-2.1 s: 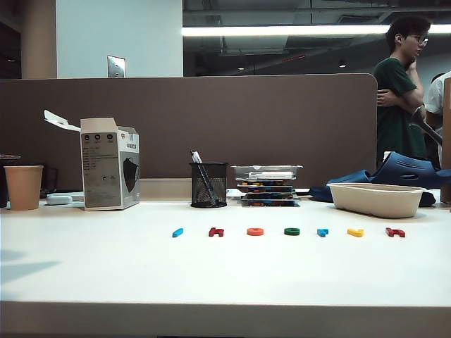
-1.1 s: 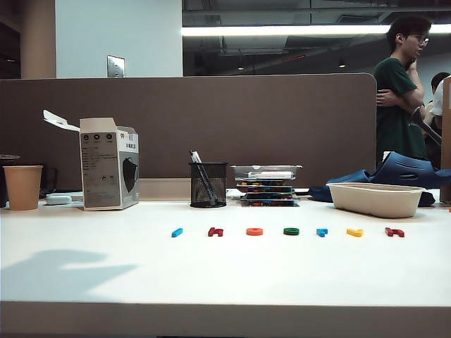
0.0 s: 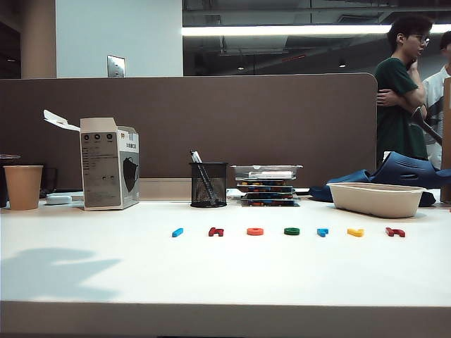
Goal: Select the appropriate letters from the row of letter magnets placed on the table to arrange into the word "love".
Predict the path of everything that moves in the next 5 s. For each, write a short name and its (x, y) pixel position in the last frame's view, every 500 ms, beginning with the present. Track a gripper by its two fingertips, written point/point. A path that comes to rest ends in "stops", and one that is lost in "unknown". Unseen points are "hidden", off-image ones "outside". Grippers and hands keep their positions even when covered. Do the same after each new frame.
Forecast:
blue letter l magnet: (178, 232) (178, 232) (178, 232) (178, 232) (178, 232) (178, 232) (178, 232) (178, 232) (178, 233) (177, 234) (184, 240)
robot's right gripper: outside outside outside (247, 84)/(270, 93) (183, 152)/(207, 157) (165, 198)/(188, 201) (168, 221)/(190, 223) (166, 227)/(187, 229) (156, 233)/(177, 234) (174, 238)/(178, 238) (182, 250)/(186, 250)

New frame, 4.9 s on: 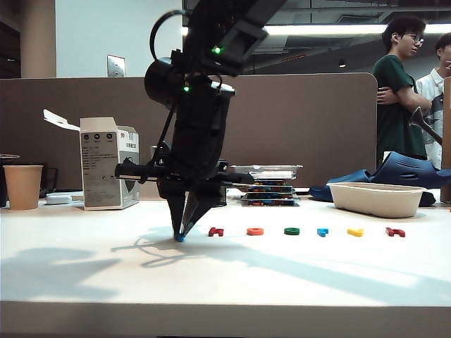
blue letter l magnet: (180, 237) (199, 247) (232, 249) (285, 250) stops
robot's right gripper: (180, 246)/(184, 246) (199, 255)/(203, 255) (237, 255)/(241, 255) (287, 255)/(291, 255) (281, 255)/(300, 254) (261, 227)/(295, 229) (267, 197)/(297, 196) (249, 187)/(277, 191) (243, 215)/(270, 218) (237, 220)/(264, 223) (237, 226)/(264, 230)

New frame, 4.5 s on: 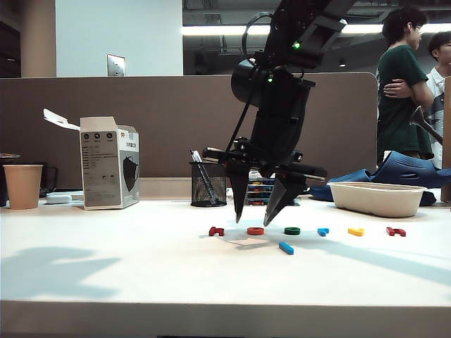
orange letter o magnet: (255, 232) (255, 232) (255, 232) (256, 231) (256, 231) (256, 231) (257, 231) (259, 232) (269, 236) (284, 238) (314, 240)
robot's right gripper: (237, 219)/(264, 223) (237, 226)/(264, 230) (241, 229)/(267, 231) (248, 231)/(264, 232) (247, 231)/(265, 232) (247, 232)/(265, 232) (247, 232)/(265, 233) (250, 233)/(268, 234) (260, 237)/(279, 238) (279, 241)/(298, 239) (307, 244)/(327, 241)

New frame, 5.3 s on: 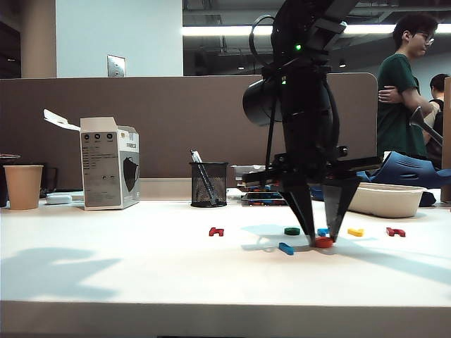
orange letter o magnet: (323, 242) (338, 246) (337, 246) (334, 248) stops
robot's right gripper: (315, 246)/(336, 242) (326, 249)/(347, 245) (325, 250)/(346, 245) (324, 252)/(346, 248) (313, 252)/(340, 249) (308, 252)/(343, 248) (308, 247)/(343, 243) (309, 233)/(344, 229) (289, 201)/(319, 200) (329, 201)/(357, 200) (333, 220)/(354, 218)

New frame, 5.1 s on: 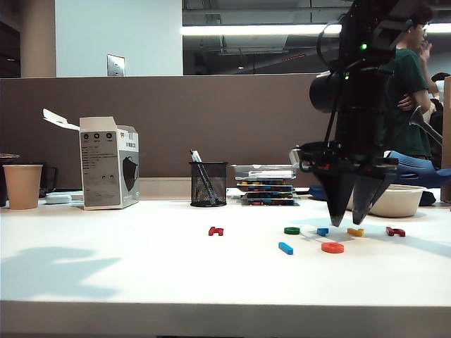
yellow letter v magnet: (355, 232) (357, 232) (356, 232) (358, 234) (367, 237) (380, 242) (383, 246) stops
robot's right gripper: (334, 223)/(355, 221) (339, 230)/(358, 228) (344, 229)/(353, 228) (350, 233)/(352, 233) (352, 237)/(354, 237) (361, 240)/(364, 240) (372, 246)/(375, 247) (367, 246)/(376, 248) (361, 246)/(371, 248) (364, 235)/(374, 237) (352, 218)/(364, 219)

